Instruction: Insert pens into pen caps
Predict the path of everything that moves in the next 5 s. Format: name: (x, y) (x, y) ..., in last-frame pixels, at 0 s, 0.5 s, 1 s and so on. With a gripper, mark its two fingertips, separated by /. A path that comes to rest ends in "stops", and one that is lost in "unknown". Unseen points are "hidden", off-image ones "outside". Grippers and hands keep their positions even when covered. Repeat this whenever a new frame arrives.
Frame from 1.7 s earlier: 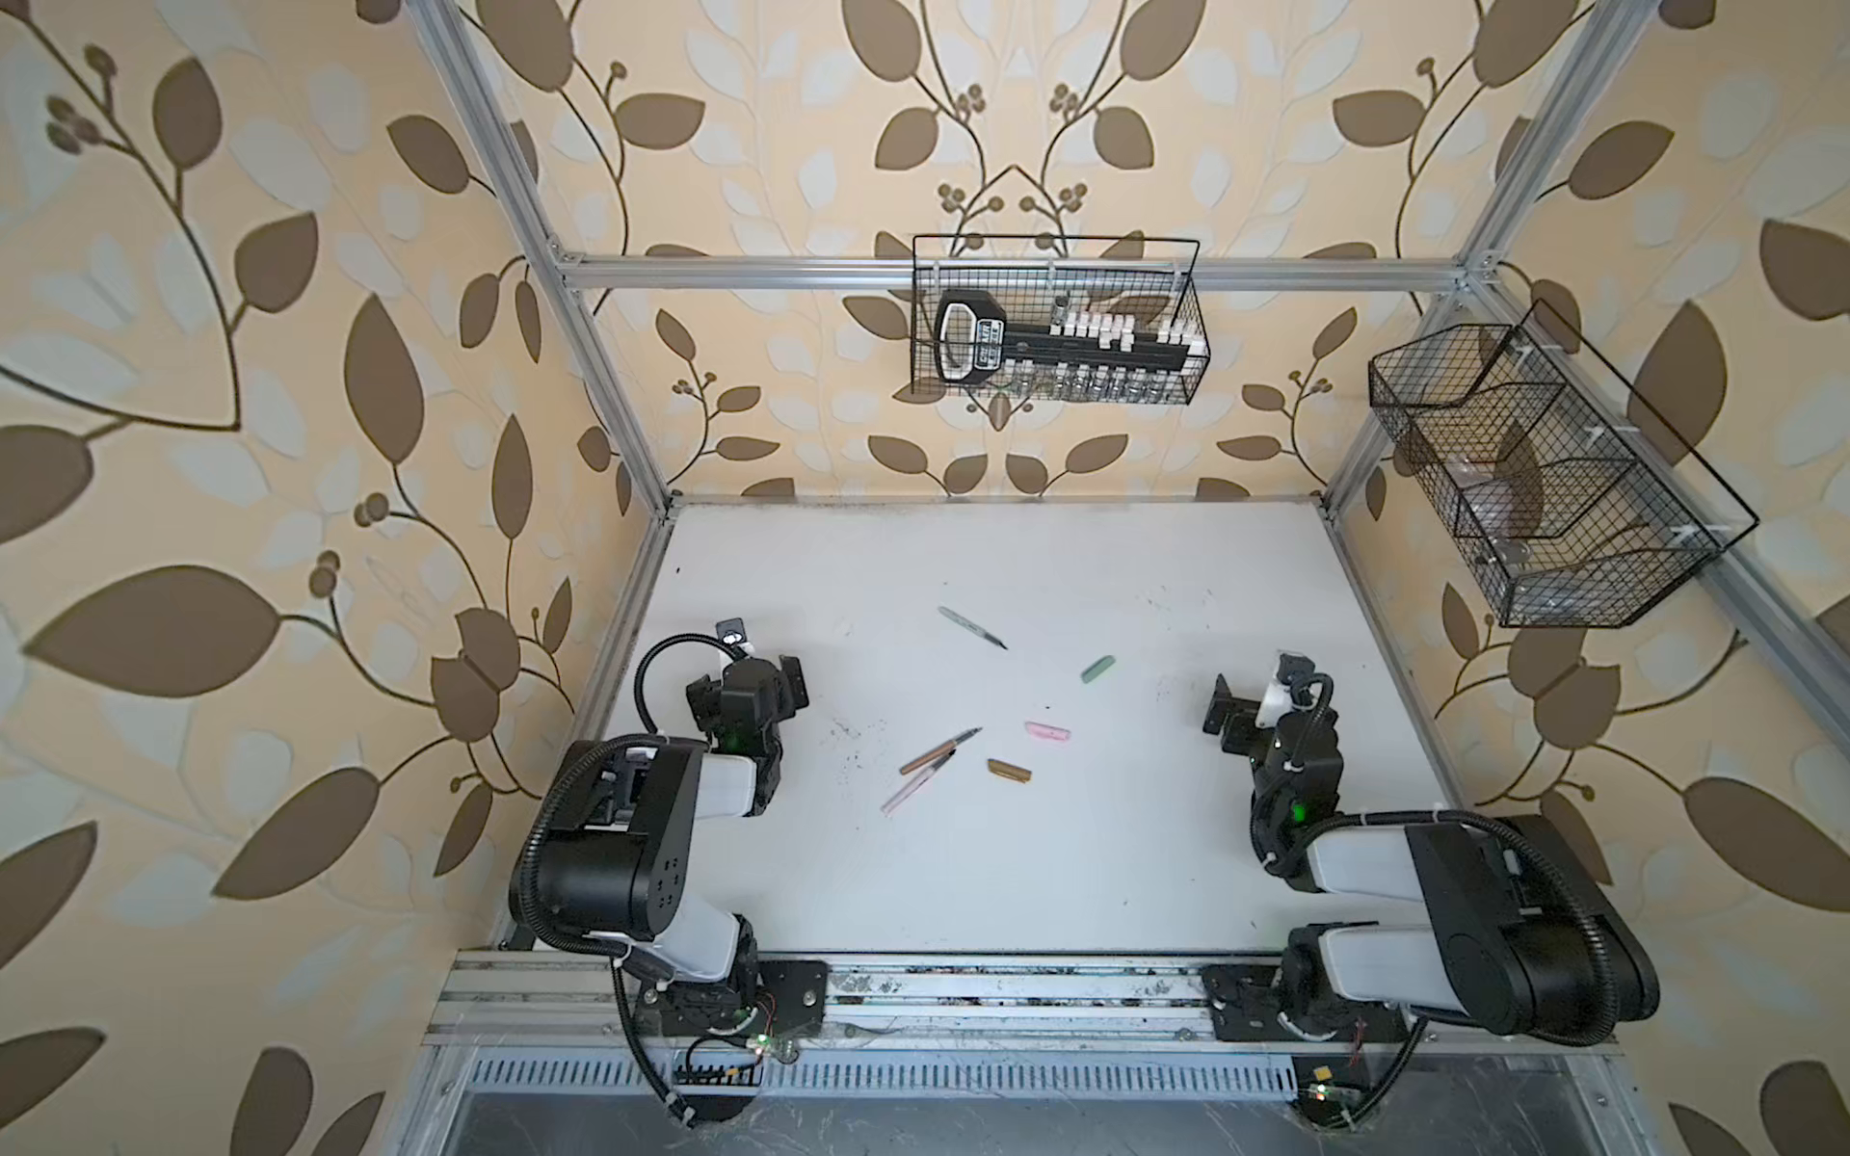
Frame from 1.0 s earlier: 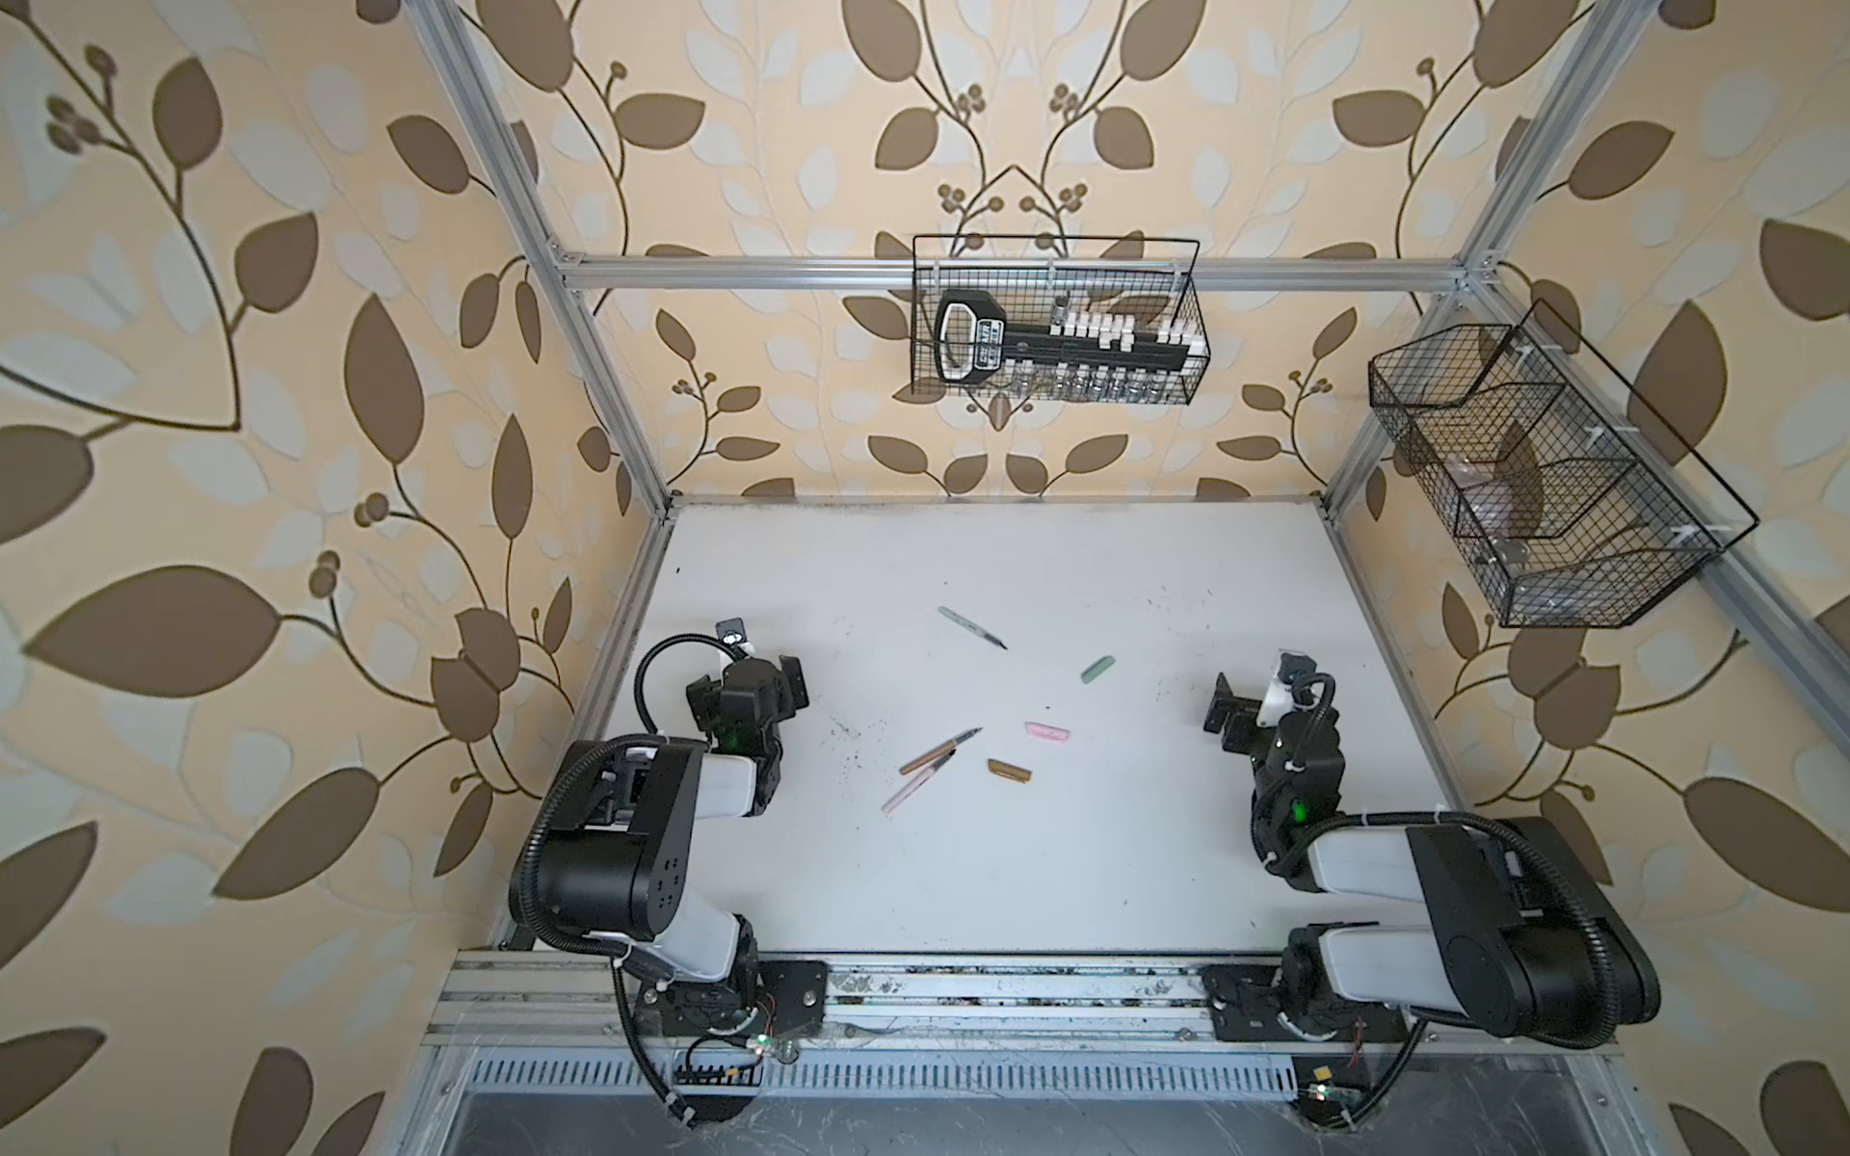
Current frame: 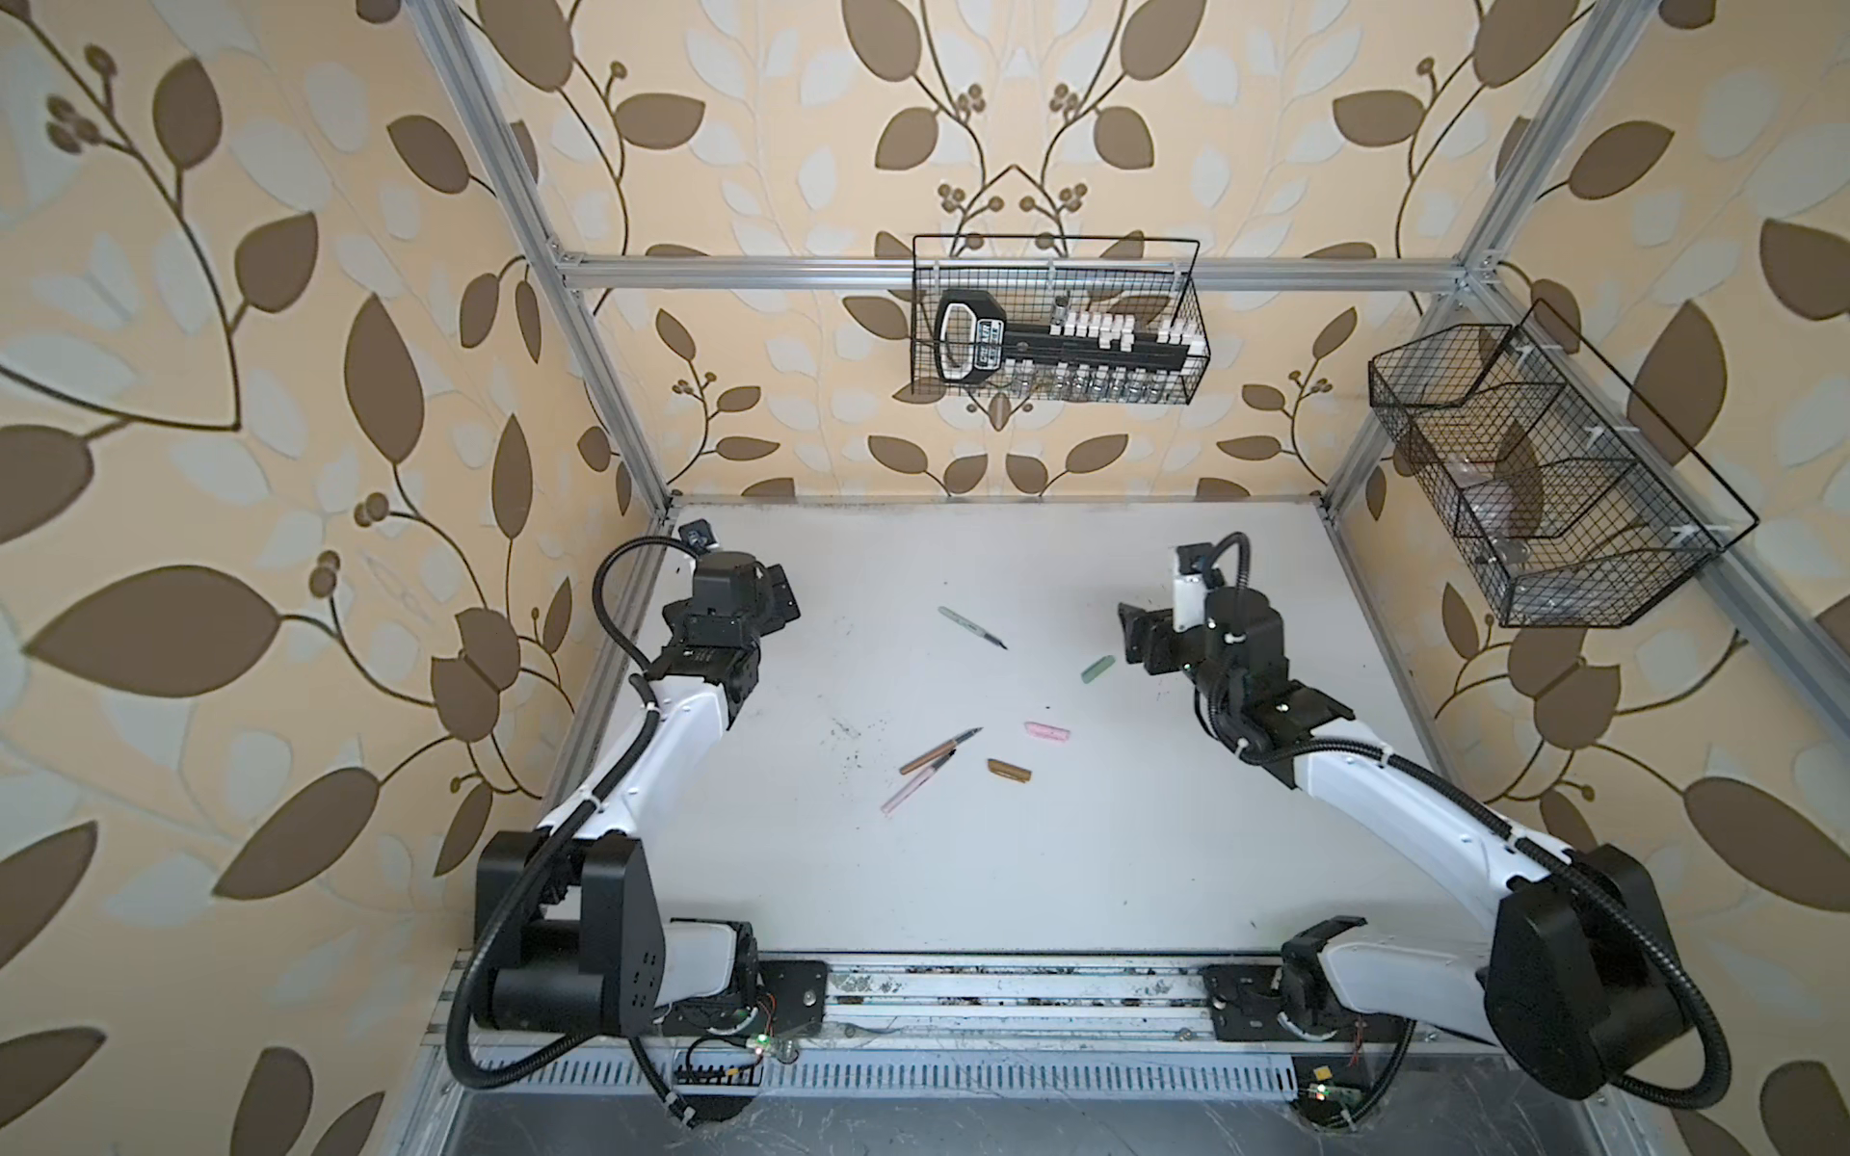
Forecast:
robot's left gripper: (701, 609)/(772, 583) (784, 686)/(858, 668) (820, 739)/(886, 724) (872, 794)/(926, 800) (884, 783)/(933, 797) (888, 800)/(924, 810) (898, 805)/(922, 813) (914, 819)/(939, 830) (926, 813)/(946, 821) stops
robot's right gripper: (1129, 605)/(1190, 597) (1023, 699)/(1069, 677) (1009, 733)/(1050, 707) (1062, 689)/(1106, 679) (1080, 699)/(1123, 692) stops

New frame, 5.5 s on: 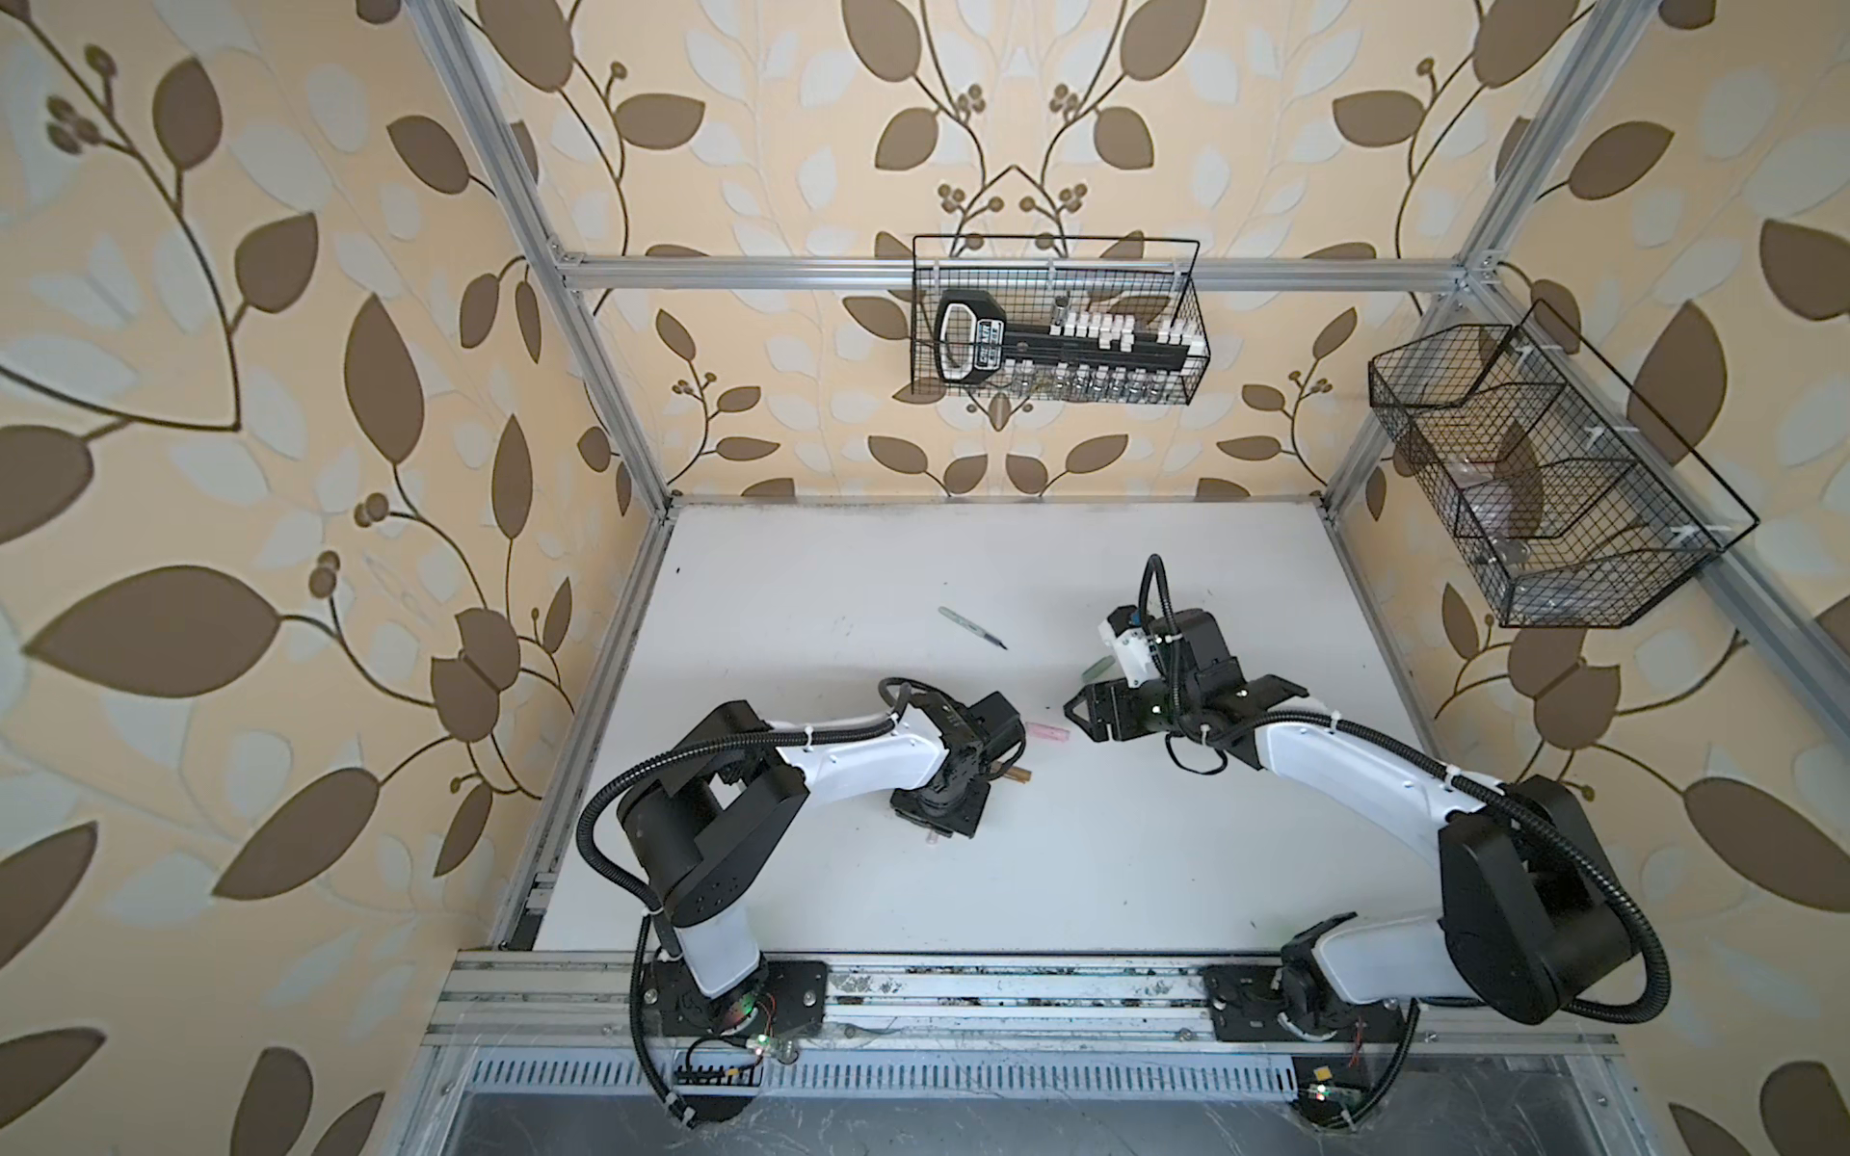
pink pen: (948, 798) hidden hidden hidden hidden (951, 699) stops
pink pen cap: (1046, 731) (1046, 731) hidden hidden hidden hidden (1078, 818) (1084, 821) (1093, 827) hidden (1087, 824)
robot's left gripper: (937, 821)/(943, 823) (930, 762)/(936, 764) (927, 738)/(933, 741) stops
robot's right gripper: (1067, 710)/(1113, 700) (1028, 716)/(1072, 696) (1007, 731)/(1049, 709) (993, 742)/(1034, 720) (1019, 772)/(1059, 752) (1050, 772)/(1088, 753) (1008, 769)/(1050, 755) (1007, 783)/(1048, 769) (1048, 813)/(1095, 797) (1058, 862)/(1108, 853) (1031, 820)/(1080, 812)

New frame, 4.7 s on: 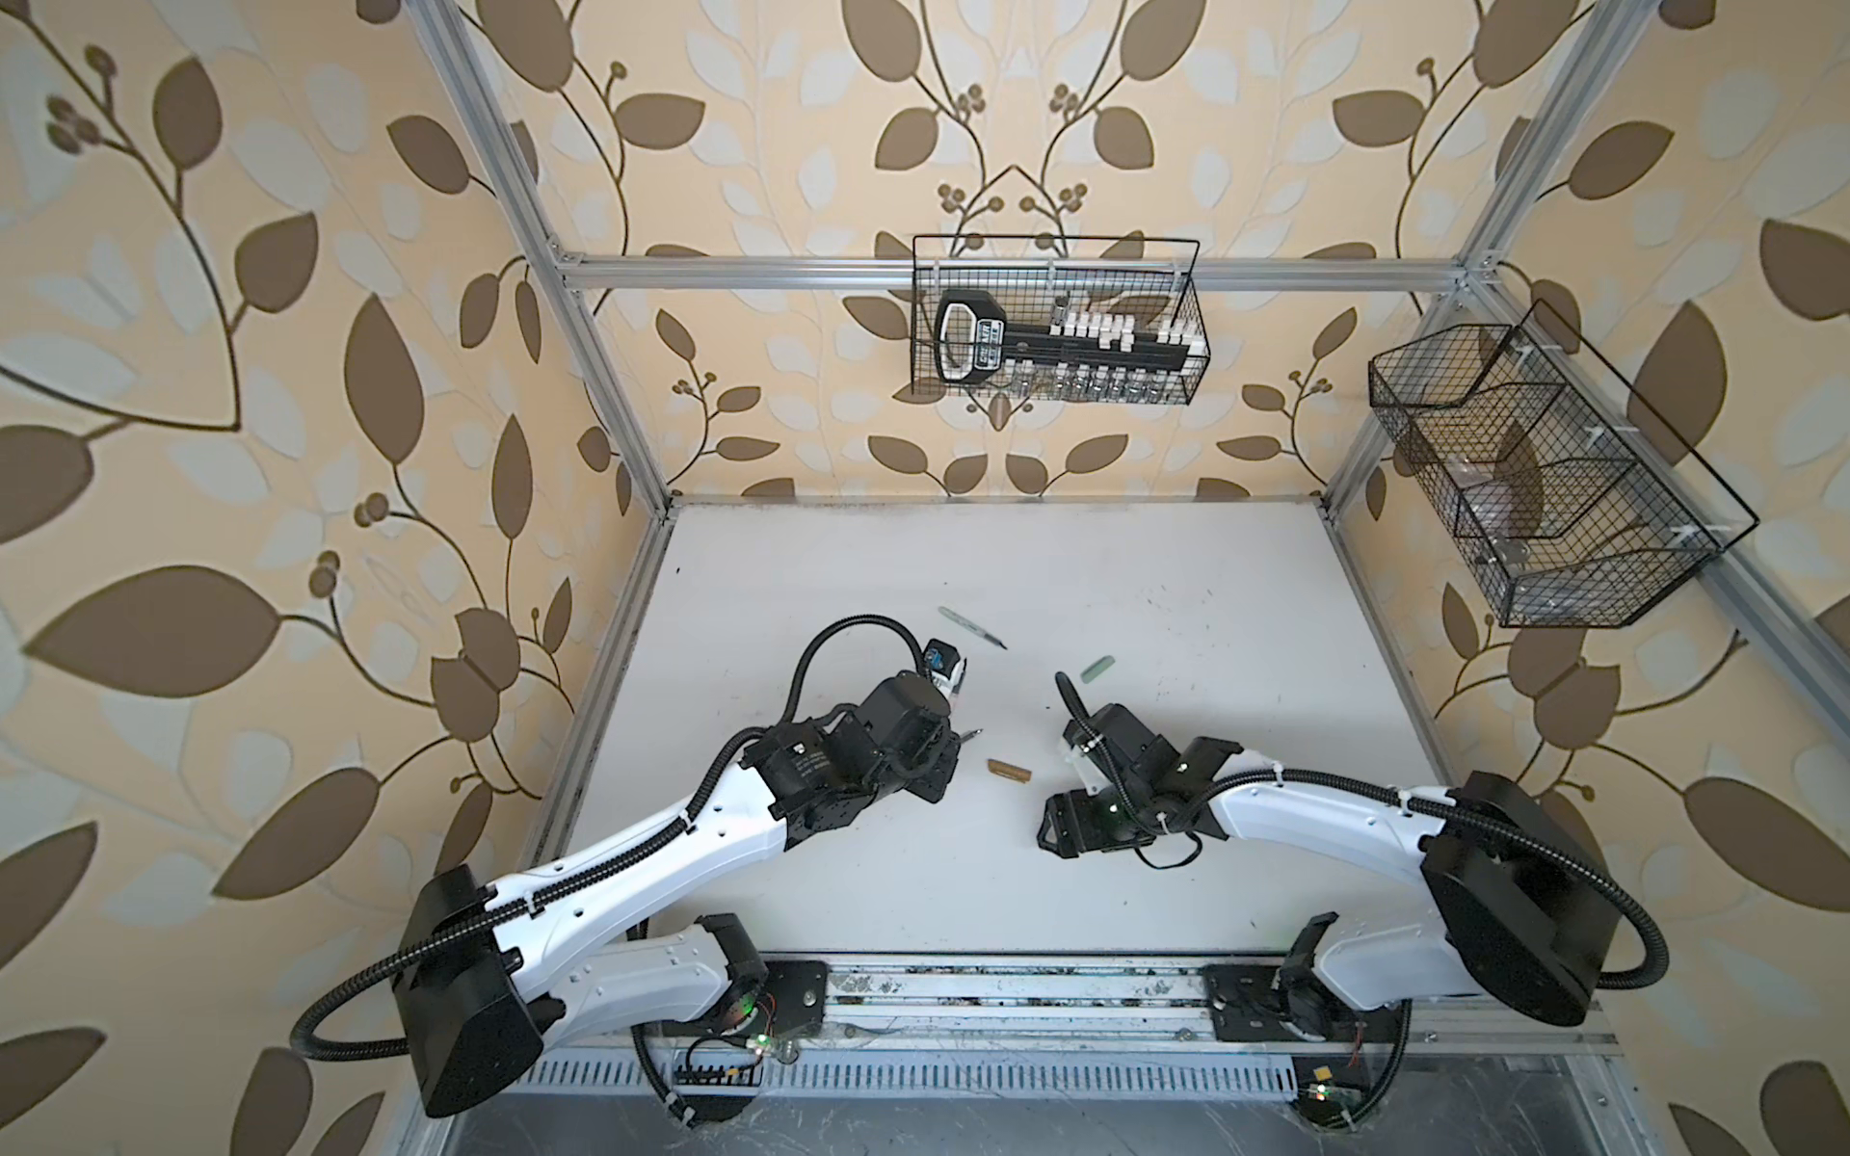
pink pen: (951, 699) (948, 705) (943, 711) (939, 714) (942, 712) (945, 709) (945, 708) (948, 706) (952, 704) (969, 696) (1007, 680)
pink pen cap: hidden (1087, 824) hidden hidden (1078, 832) (1078, 832) (1078, 832) (1081, 820) (1085, 804) (1090, 763) (1099, 683)
robot's left gripper: (937, 735)/(945, 739) (933, 742)/(940, 745) (927, 750)/(934, 753) (926, 752)/(933, 755) (931, 748)/(938, 752) (933, 745)/(940, 749) (932, 745)/(940, 749) (932, 745)/(940, 749) (934, 743)/(942, 747) (956, 732)/(962, 736) (1003, 706)/(1008, 710)
robot's right gripper: (1043, 842)/(1092, 835) (1011, 816)/(1058, 803) (1016, 859)/(1061, 838) (1061, 830)/(1103, 819) (1067, 824)/(1095, 822) (1070, 825)/(1091, 824) (1069, 823)/(1086, 822) (1072, 824)/(1084, 824) (1076, 821)/(1084, 821) (1085, 746)/(1090, 745) (1104, 658)/(1107, 657)

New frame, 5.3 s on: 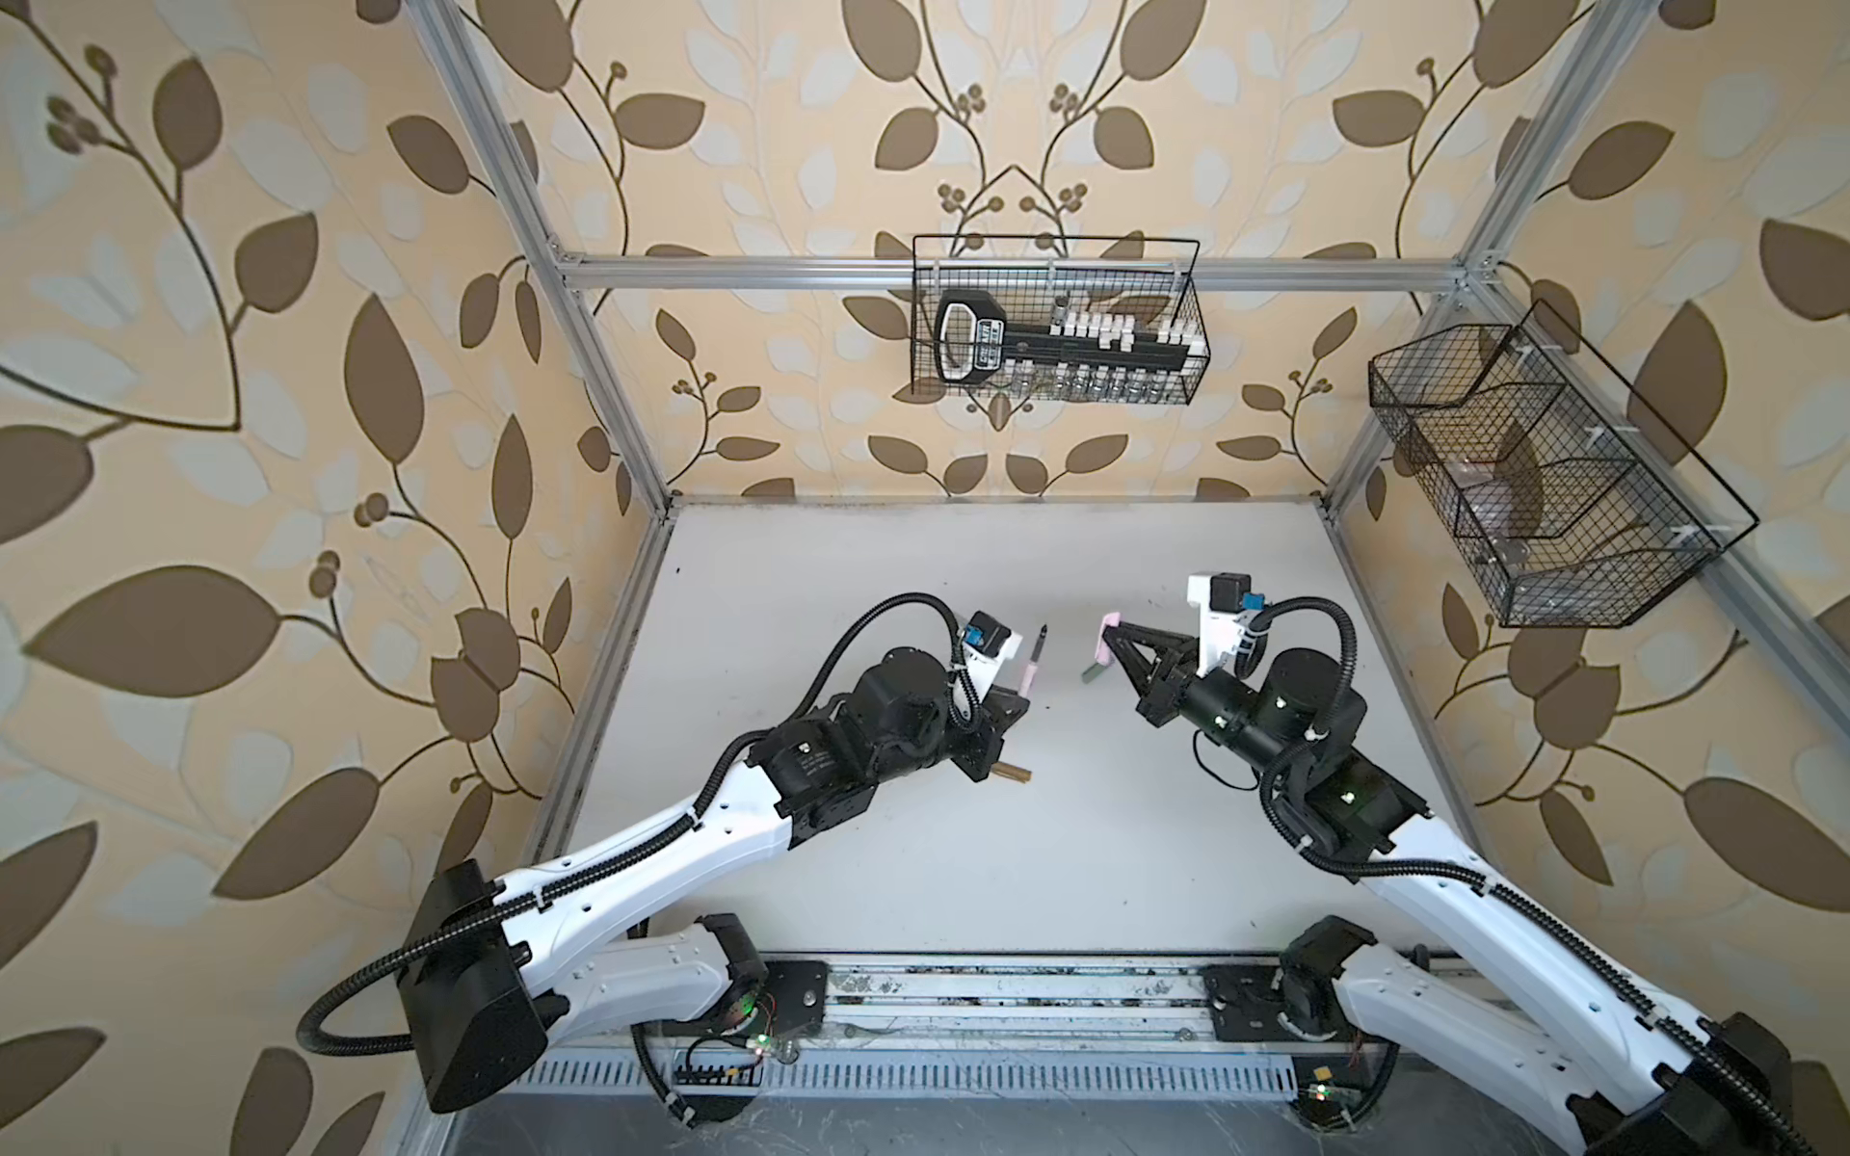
pink pen cap: (1104, 636) (1093, 599) (1074, 592) stops
robot's right gripper: (1108, 631)/(1111, 630) (1101, 590)/(1104, 588) (1078, 583)/(1080, 581) (1072, 585)/(1074, 583) (1067, 584)/(1070, 582) (1063, 587)/(1066, 586) (1070, 583)/(1072, 582) (1065, 591)/(1067, 589) (1064, 603)/(1066, 602) (1079, 588)/(1081, 586) (1070, 586)/(1072, 585)

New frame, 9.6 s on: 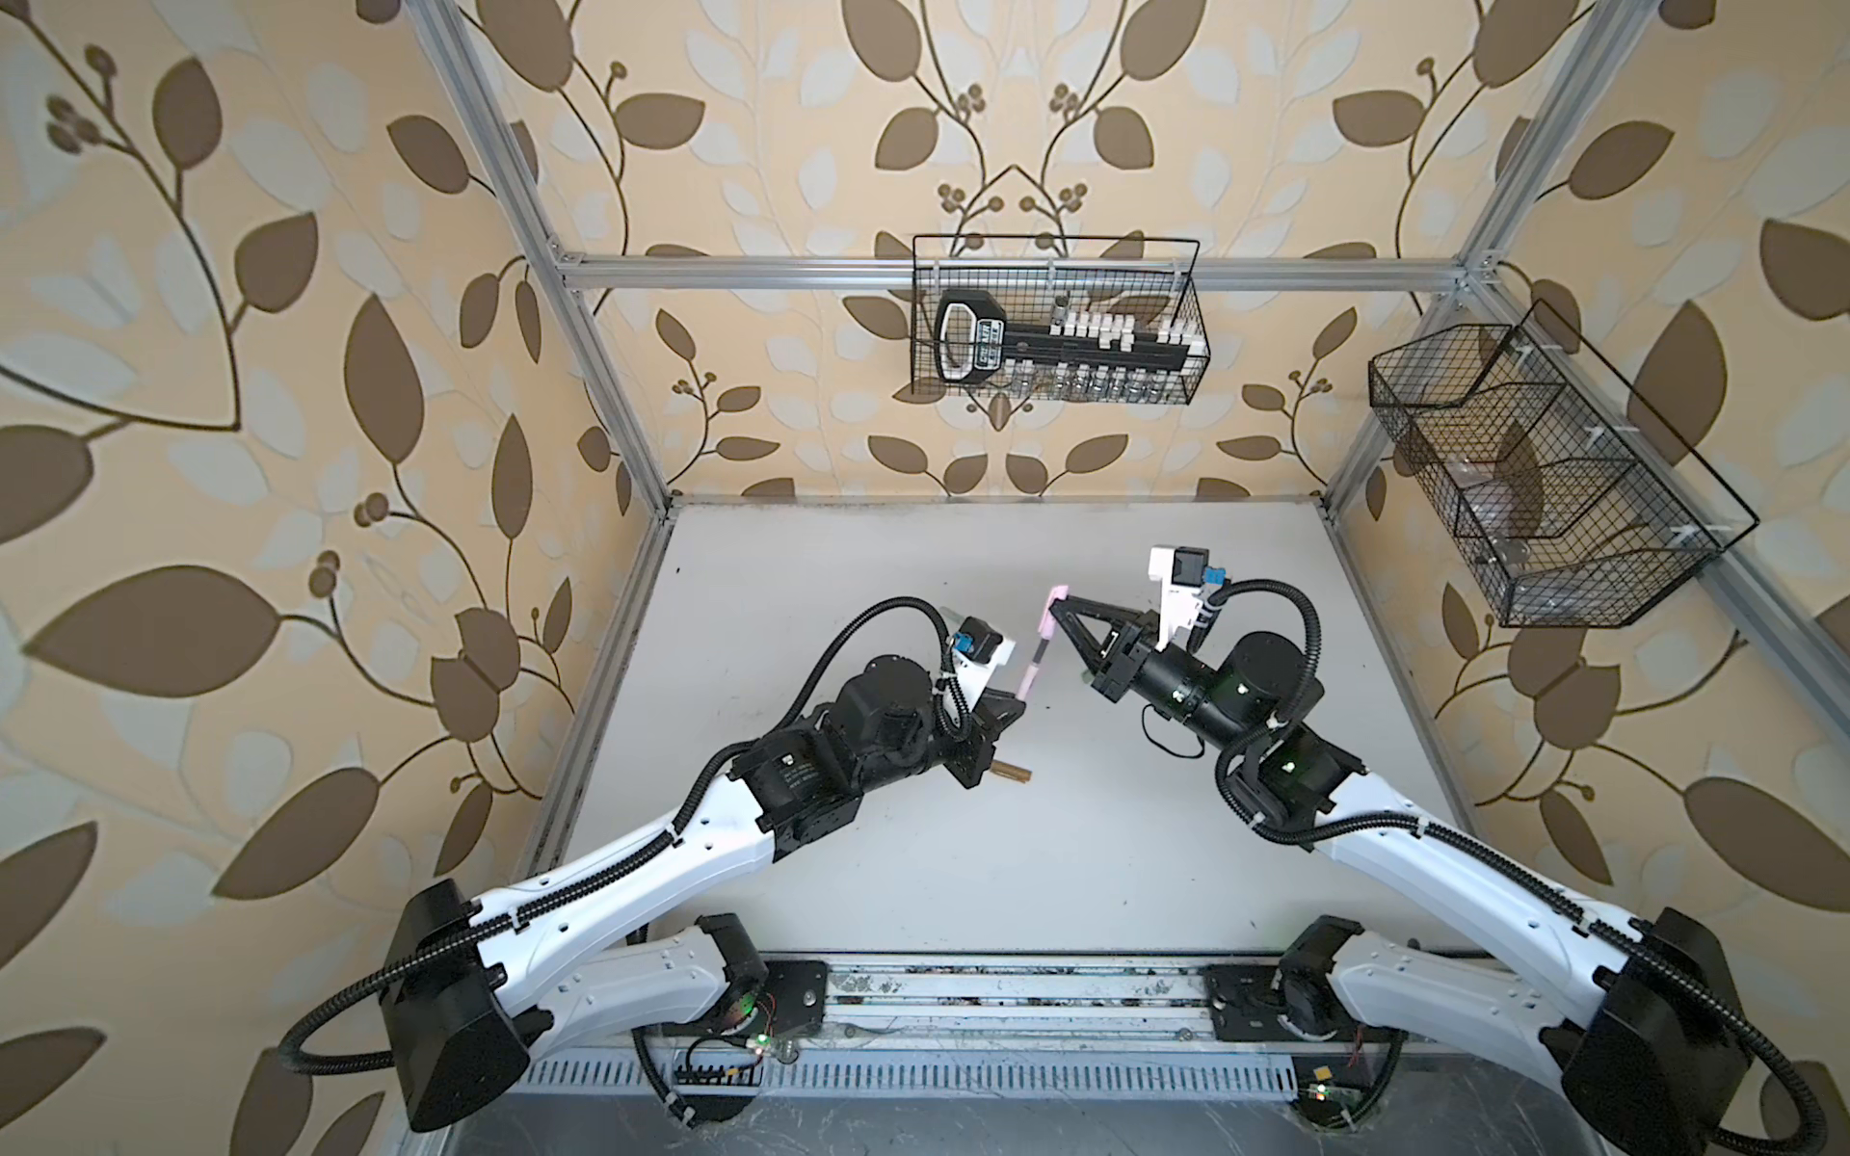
pink pen: (1029, 673) (1035, 670) (1035, 666) (1035, 662) (1037, 652) (1042, 644) (1044, 646) (1052, 641) (1063, 637) stops
robot's left gripper: (1017, 703)/(1021, 707) (1019, 698)/(1024, 702) (1021, 698)/(1025, 702) (1023, 693)/(1027, 697) (1028, 670)/(1032, 674) (1030, 670)/(1034, 674) (1033, 676)/(1037, 679) (1012, 658)/(1053, 695) (1028, 659)/(1061, 688) (1044, 671)/(1068, 695) (1050, 676)/(1062, 689)
robot's right gripper: (1056, 605)/(1058, 604) (1070, 606)/(1072, 605) (1067, 611)/(1069, 610) (1059, 615)/(1061, 614) (1045, 636)/(1061, 625) (1049, 638)/(1063, 622) (1026, 628)/(1037, 616) (1040, 616)/(1043, 615) stops

